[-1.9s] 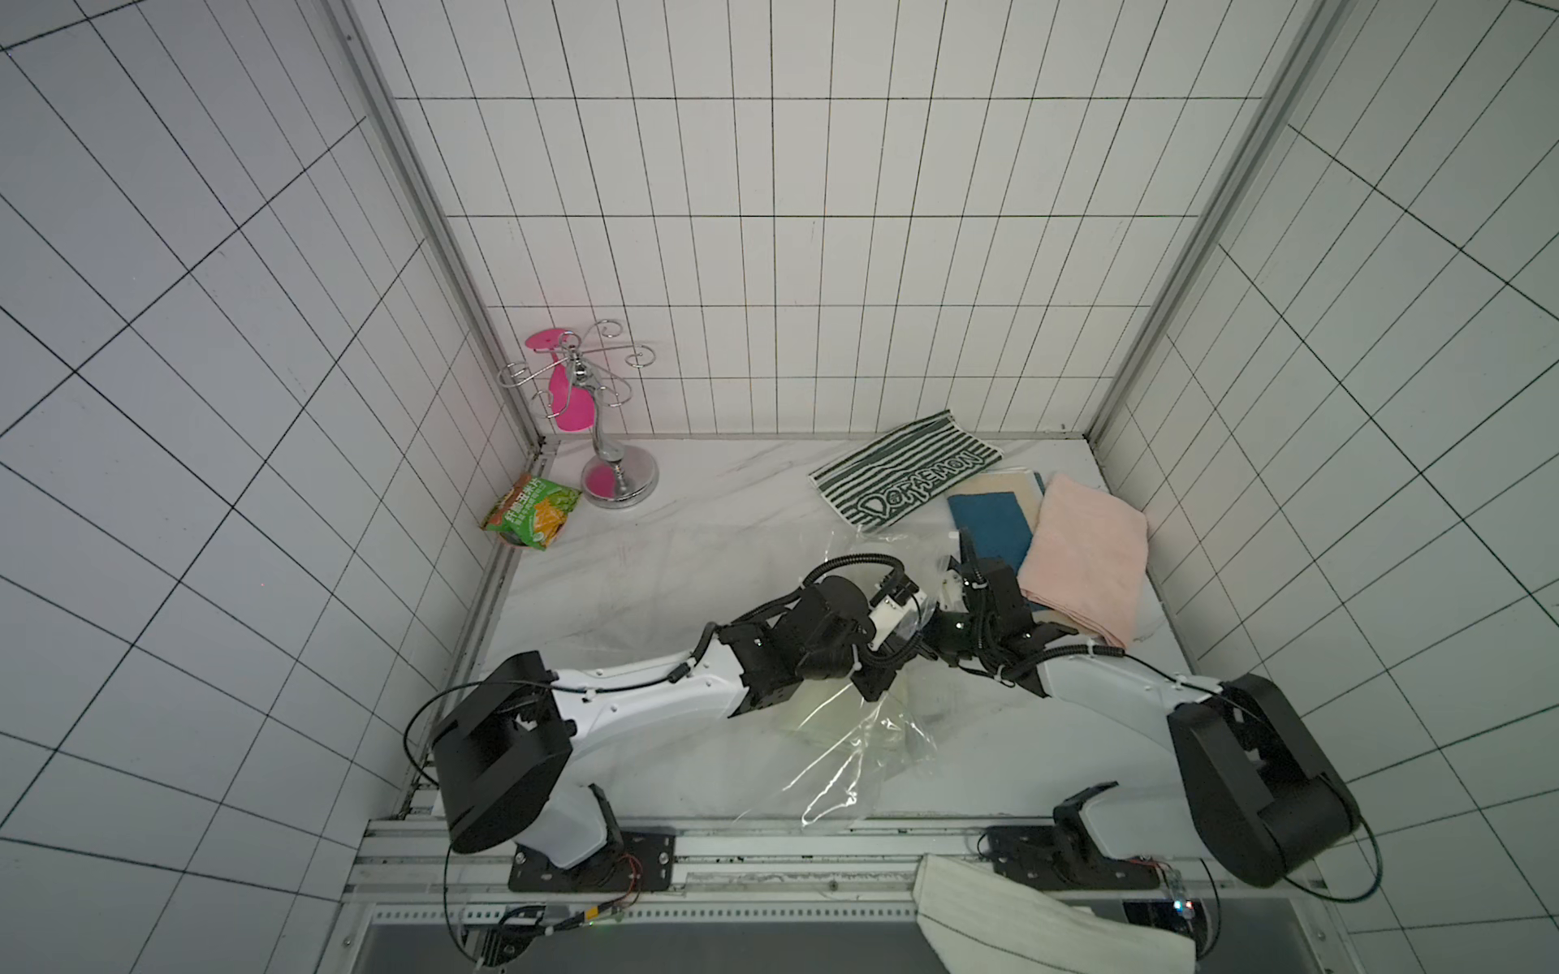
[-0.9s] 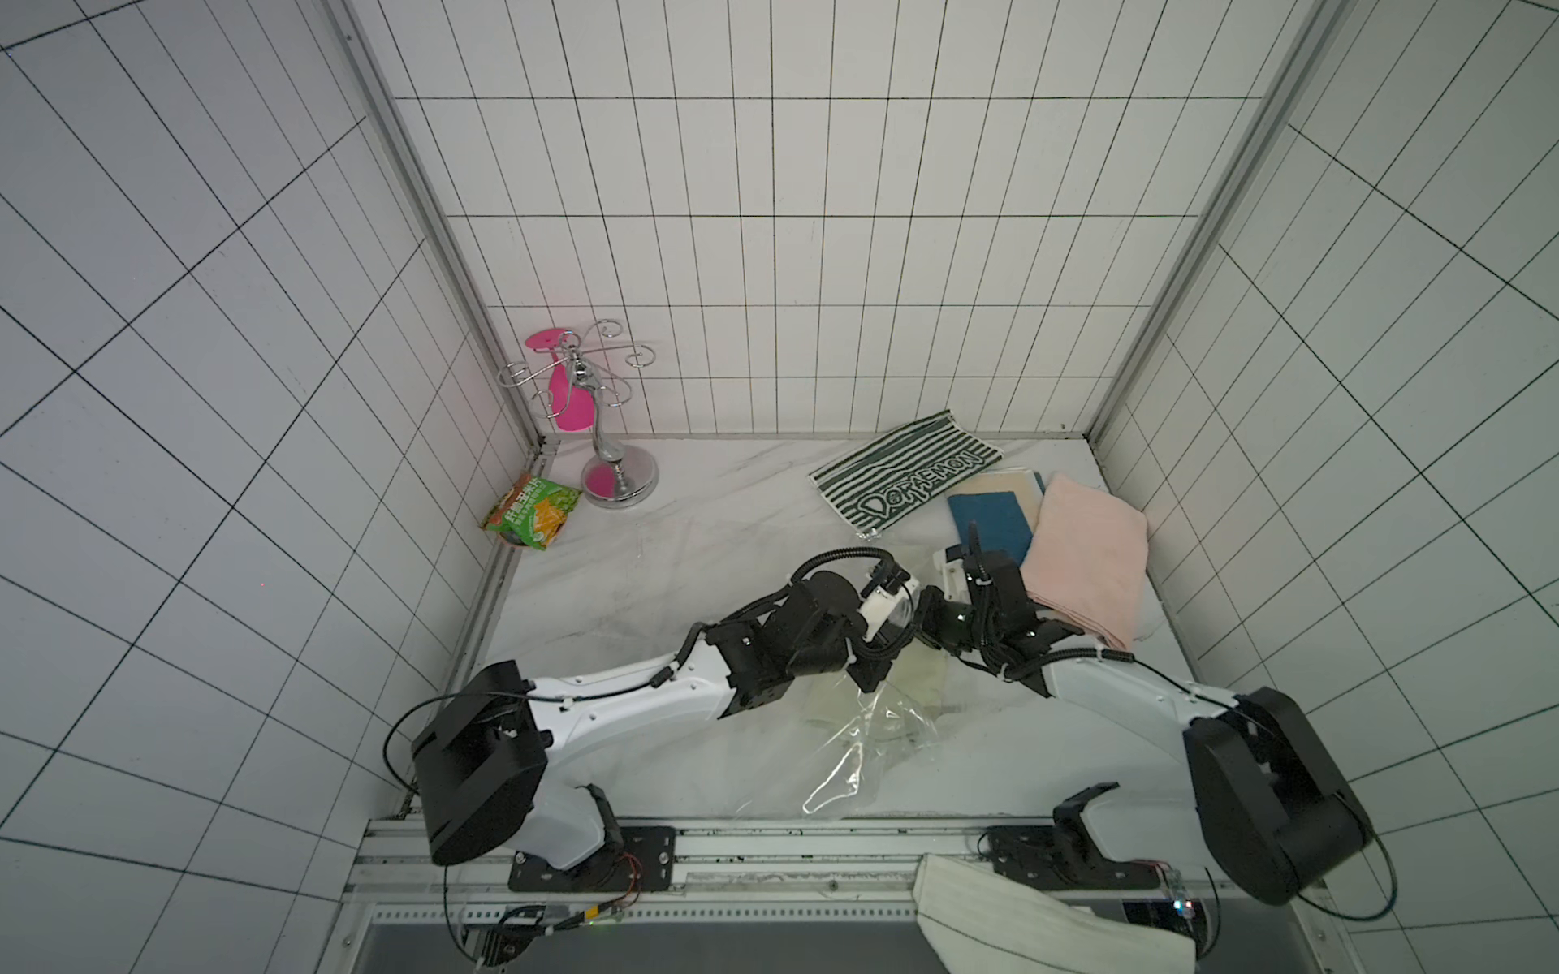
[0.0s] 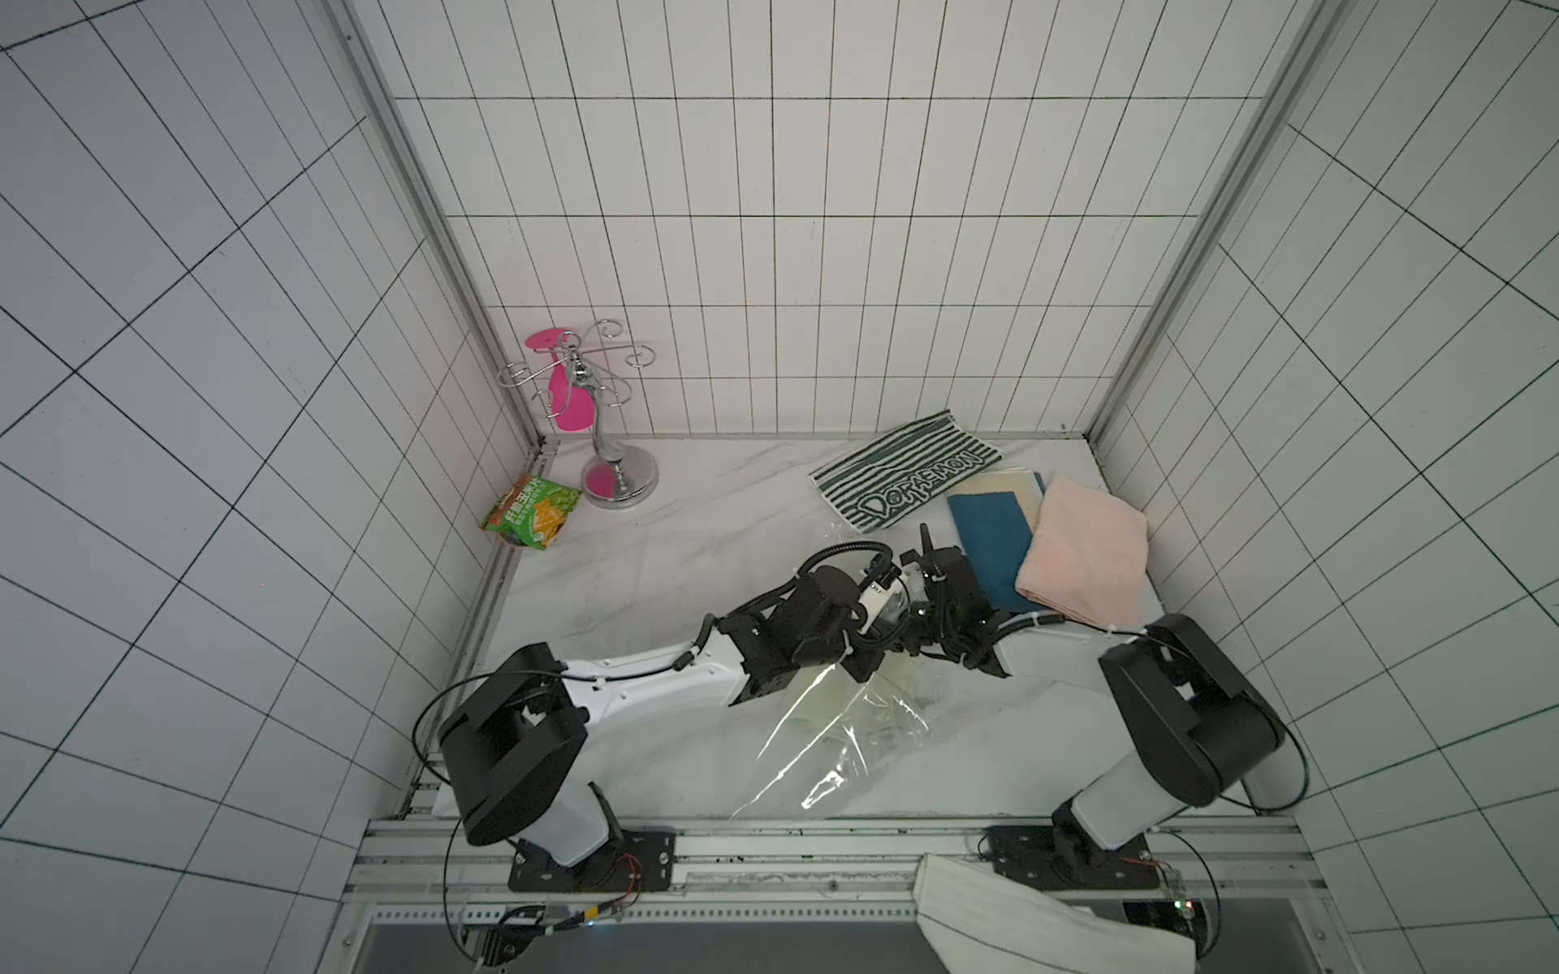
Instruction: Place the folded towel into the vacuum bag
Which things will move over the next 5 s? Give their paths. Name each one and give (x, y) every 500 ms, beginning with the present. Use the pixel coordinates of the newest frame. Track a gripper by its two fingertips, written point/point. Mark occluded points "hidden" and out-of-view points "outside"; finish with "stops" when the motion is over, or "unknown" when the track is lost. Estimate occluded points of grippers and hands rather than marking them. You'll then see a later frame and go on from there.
pink towel: (1086, 558) (1086, 558) (1086, 558) (1086, 558) (1086, 558) (1086, 558) (1086, 560) (1086, 565) (1083, 567) (1068, 565) (1049, 580)
robot's left gripper: (894, 630)/(895, 630) (905, 639)/(906, 640) (883, 610)/(884, 610) (883, 610)/(884, 611) (874, 604)/(875, 605) (863, 599)/(864, 600) (868, 612)/(869, 613) (873, 625)/(874, 625) stops
robot's right gripper: (844, 616)/(853, 624) (860, 659)/(870, 667) (862, 657)/(872, 665) (865, 663)/(876, 672) (879, 683)/(893, 691) (908, 649)/(932, 666) (1026, 597)/(1061, 620) (1028, 570)/(1062, 586) (1031, 579)/(1035, 581) (1030, 550)/(1034, 552) (1012, 575)/(1016, 577)

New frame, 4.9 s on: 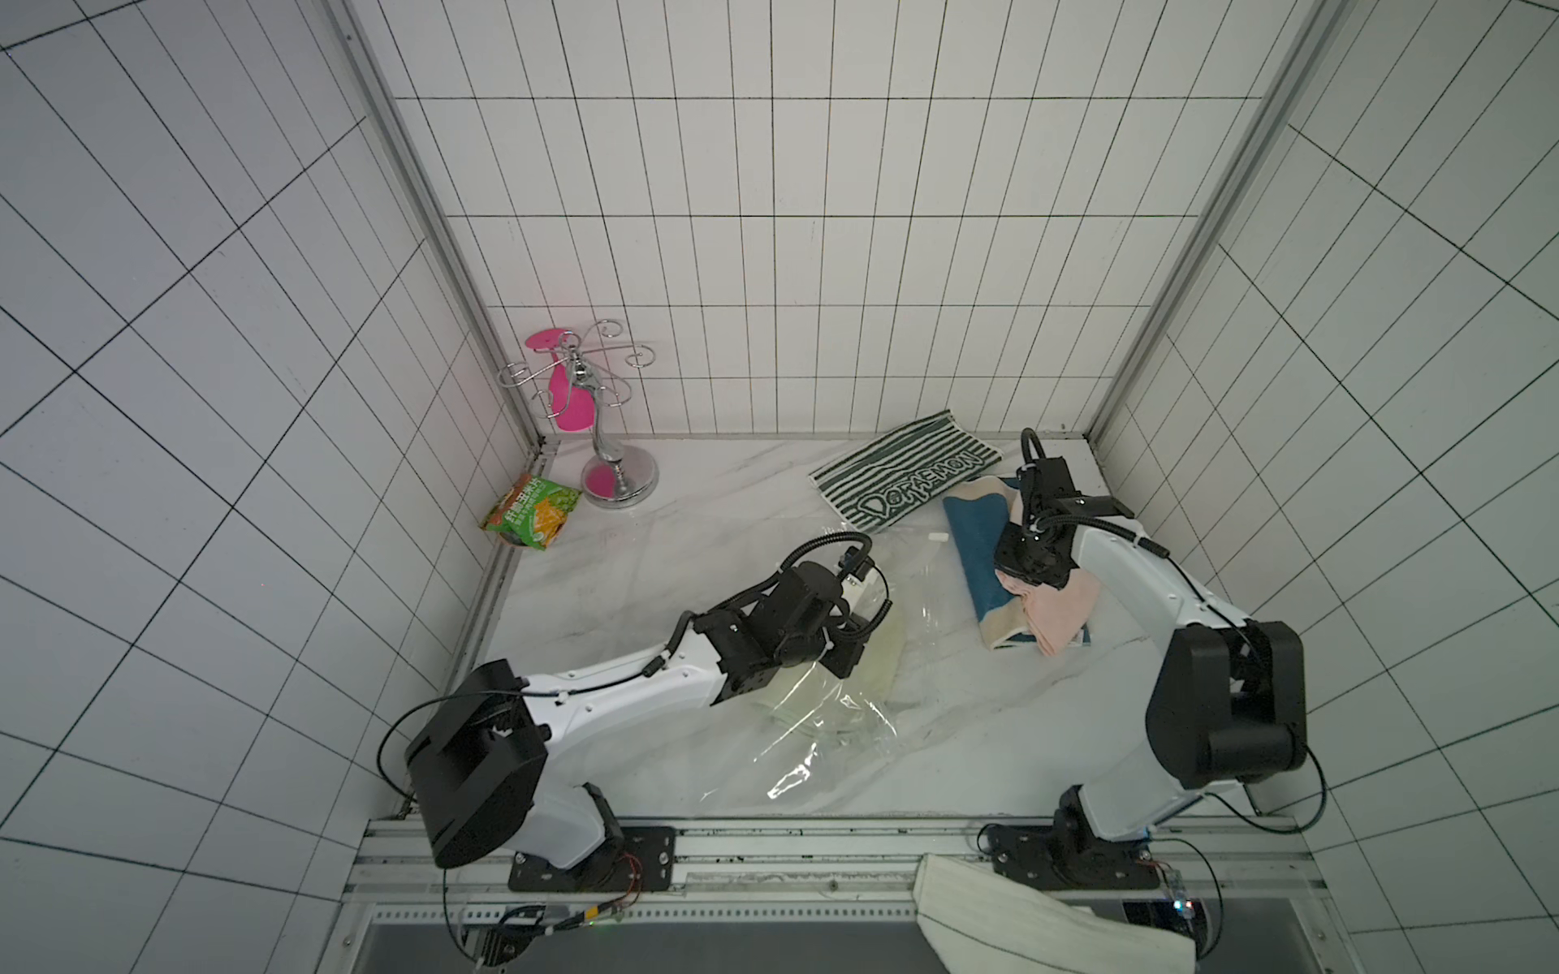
pink towel: (1052, 575) (1034, 603) (1019, 615) stops
blue and beige towel: (1006, 562) (996, 587) (992, 598) stops
robot's right gripper: (1015, 569)/(1019, 570) (994, 598)/(998, 599) (960, 627)/(983, 633) (977, 593)/(1021, 609) (983, 596)/(1002, 603) (1013, 574)/(1025, 579) (987, 595)/(1011, 604) (1022, 582)/(1027, 584) (1002, 589)/(1025, 595) (981, 598)/(1002, 605) (899, 638)/(918, 651)

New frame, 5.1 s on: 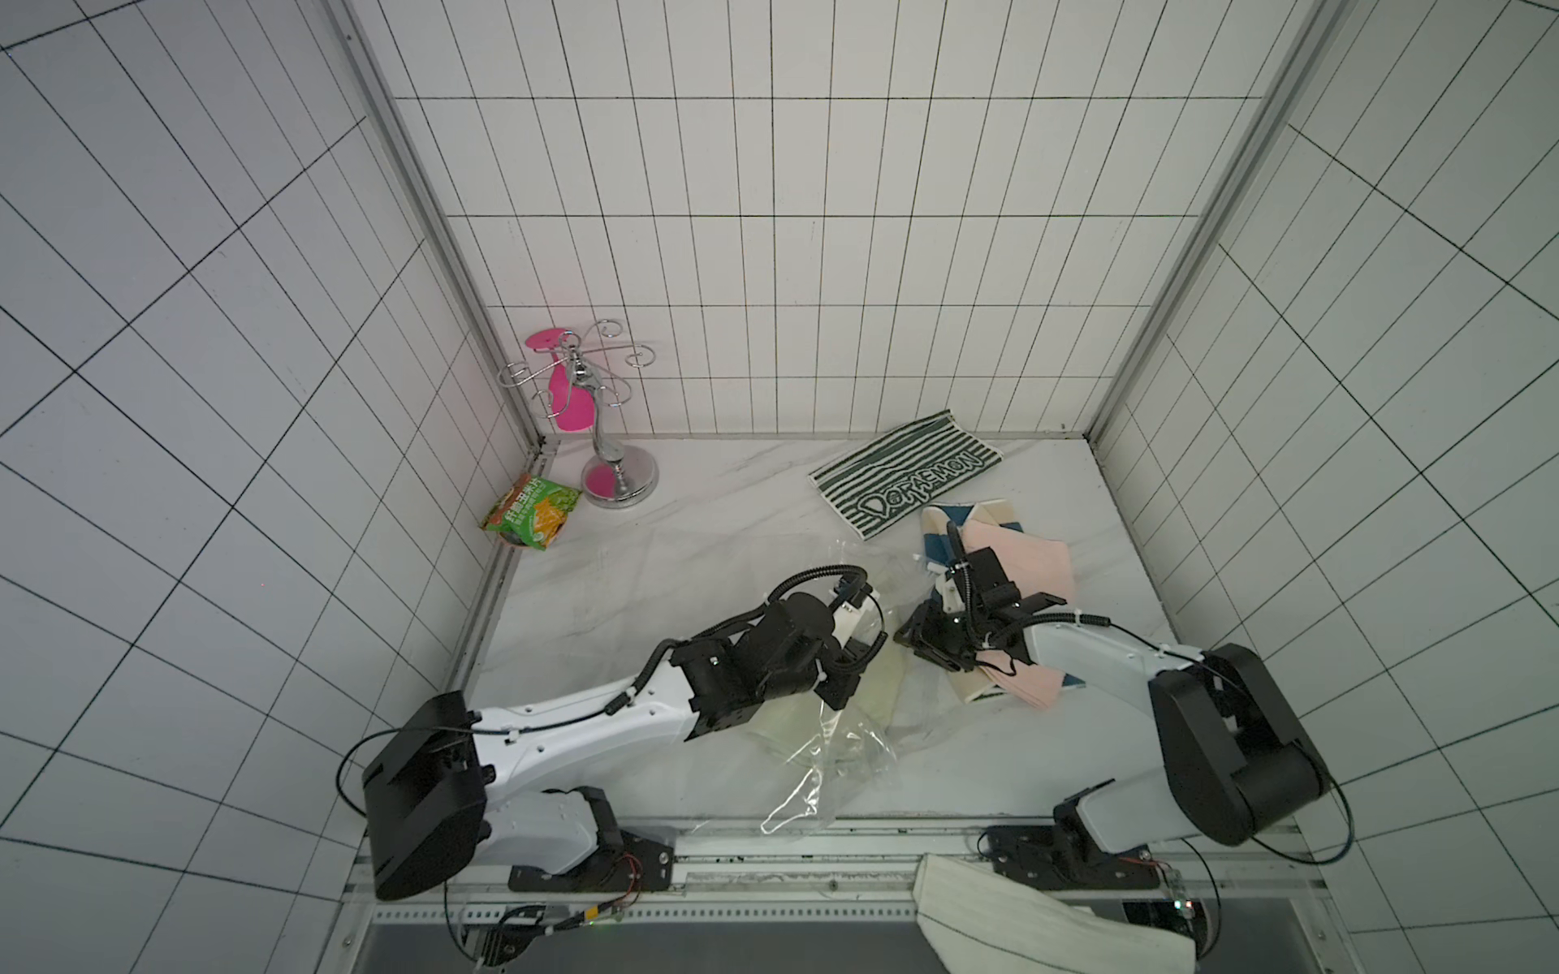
clear plastic vacuum bag: (794, 667) (794, 659) (794, 654) (794, 653) (792, 653) (792, 648) (792, 650) (785, 650) (770, 650) stops
pale yellow towel: (828, 689) (825, 679) (823, 671) (823, 667) (818, 667) (818, 660) (818, 662) (817, 666) (803, 672) stops
robot's left gripper: (870, 652)/(871, 653) (853, 623)/(854, 623) (848, 613)/(849, 613) (850, 613)/(851, 614) (850, 612)/(851, 613) (840, 601)/(841, 602) (845, 611)/(846, 612) (858, 624)/(859, 625) stops
robot's right gripper: (895, 637)/(914, 650) (895, 635)/(911, 645) (935, 631)/(963, 650) (923, 636)/(946, 652) (909, 663)/(919, 671) (919, 621)/(919, 621) (925, 655)/(930, 659) (881, 638)/(896, 647) (831, 658)/(839, 665) (801, 641)/(805, 648) (839, 653)/(854, 665)

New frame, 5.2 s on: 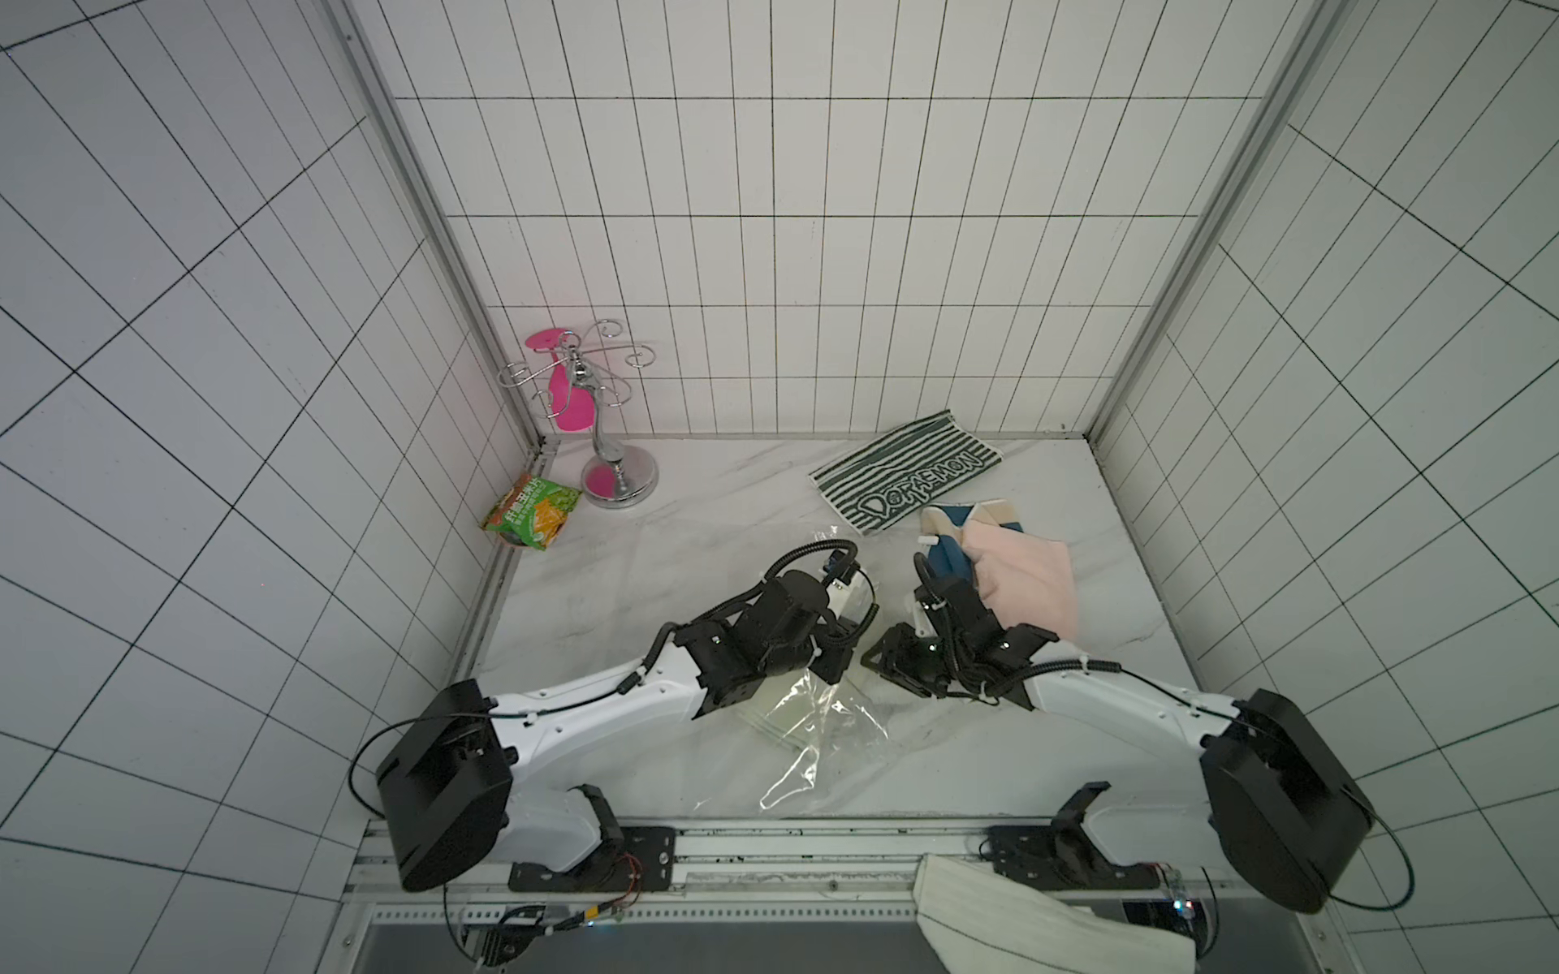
pink towel: (1018, 604) (1013, 614) (1015, 616) (1015, 613) (1011, 610) (1009, 609) (1001, 609) (984, 618) (935, 663) (908, 672) (904, 643)
robot's right gripper: (863, 660)/(881, 672) (966, 605)/(1003, 631) (986, 586)/(1023, 604) (1020, 561)/(1039, 571) (994, 579)/(1025, 594) (985, 557)/(1018, 573) (1017, 555)/(1021, 557) (993, 576)/(997, 577) (924, 626)/(928, 626) (887, 658)/(891, 658) (860, 581)/(864, 582)

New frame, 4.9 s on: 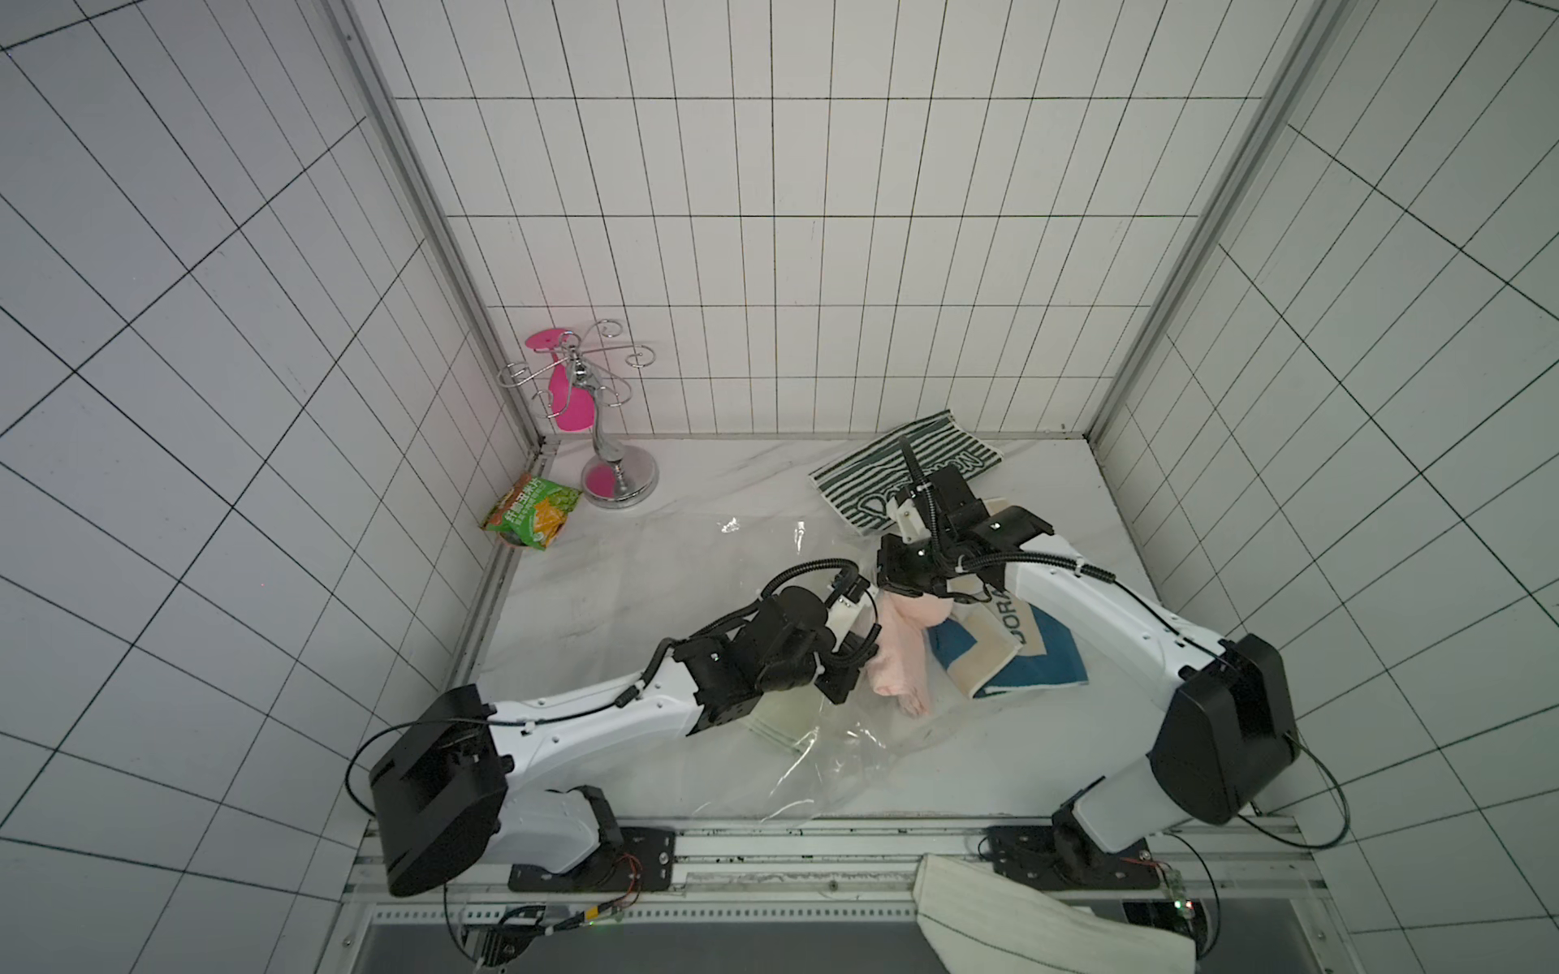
pink towel: (906, 638) (897, 658) (892, 662) (869, 662) (847, 662) (797, 686) (843, 672) (854, 672) (845, 674) (829, 669) (827, 665)
robot's left gripper: (875, 650)/(875, 651) (869, 649)/(869, 650) (861, 635)/(862, 636) (861, 642)/(863, 643) (860, 641)/(861, 642) (823, 652)/(824, 653) (847, 639)/(848, 639) (864, 640)/(866, 641) (876, 642)/(877, 643) (879, 630)/(880, 631) (872, 630)/(873, 631)
robot's right gripper: (867, 580)/(871, 581) (834, 582)/(856, 595) (858, 660)/(887, 669) (872, 681)/(873, 682) (834, 657)/(835, 658) (790, 695)/(803, 702) (897, 627)/(923, 653) (915, 627)/(940, 661) (878, 626)/(883, 633) (820, 591)/(823, 596) (834, 580)/(853, 600)

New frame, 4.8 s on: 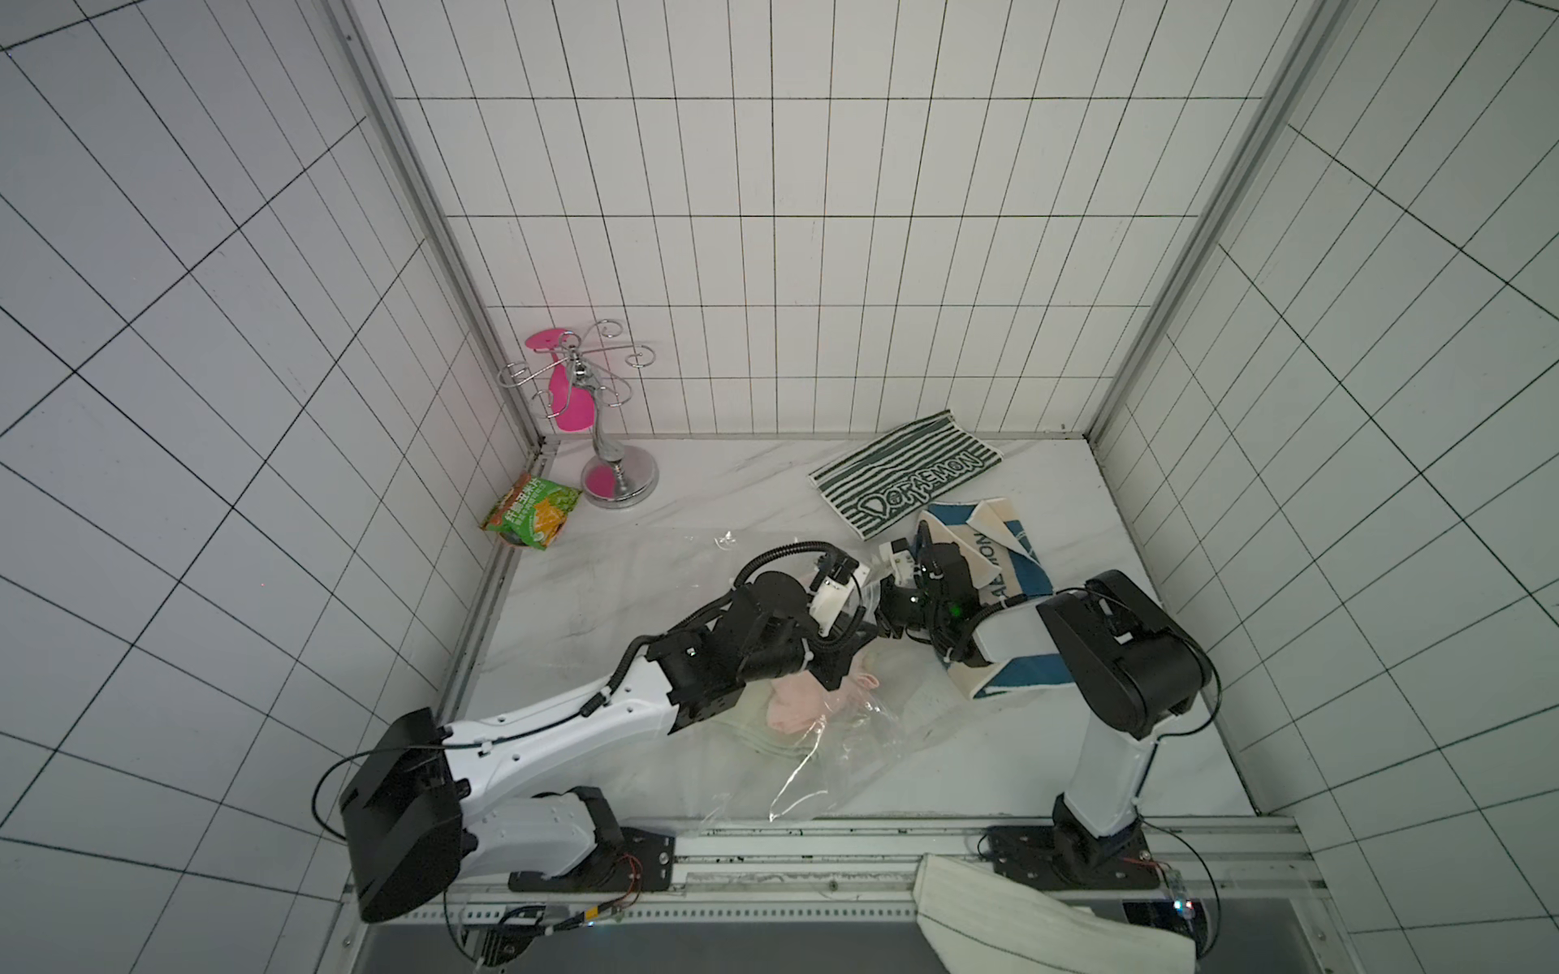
clear plastic vacuum bag: (792, 662) (796, 662) (797, 662) (793, 662) (794, 664) (798, 666) (799, 667) (788, 657) (771, 641) (763, 631) (758, 635)
pale yellow towel: (806, 684) (806, 684) (806, 684) (804, 682) (809, 684) (816, 688) (817, 691) (807, 681) (792, 663) (787, 653) (779, 655)
pink towel: (826, 665) (828, 665) (828, 661) (818, 658) (820, 668) (824, 681) (820, 693) (809, 681) (799, 655) (794, 640) (782, 646)
robot's left gripper: (876, 631)/(877, 632) (871, 624)/(872, 625) (875, 624)/(875, 625) (874, 627)/(875, 628) (870, 616)/(871, 617) (868, 623)/(869, 624) (885, 642)/(886, 643) (909, 640)/(910, 641) (905, 636)/(906, 637) (887, 633)/(888, 633) (866, 614)/(867, 615)
robot's right gripper: (831, 589)/(843, 605) (857, 604)/(886, 623) (867, 672)/(894, 694) (832, 667)/(833, 668) (800, 702)/(801, 703) (856, 707)/(876, 726) (885, 647)/(910, 666) (846, 646)/(852, 651) (840, 595)/(846, 599) (844, 580)/(855, 589) (829, 590)/(854, 610)

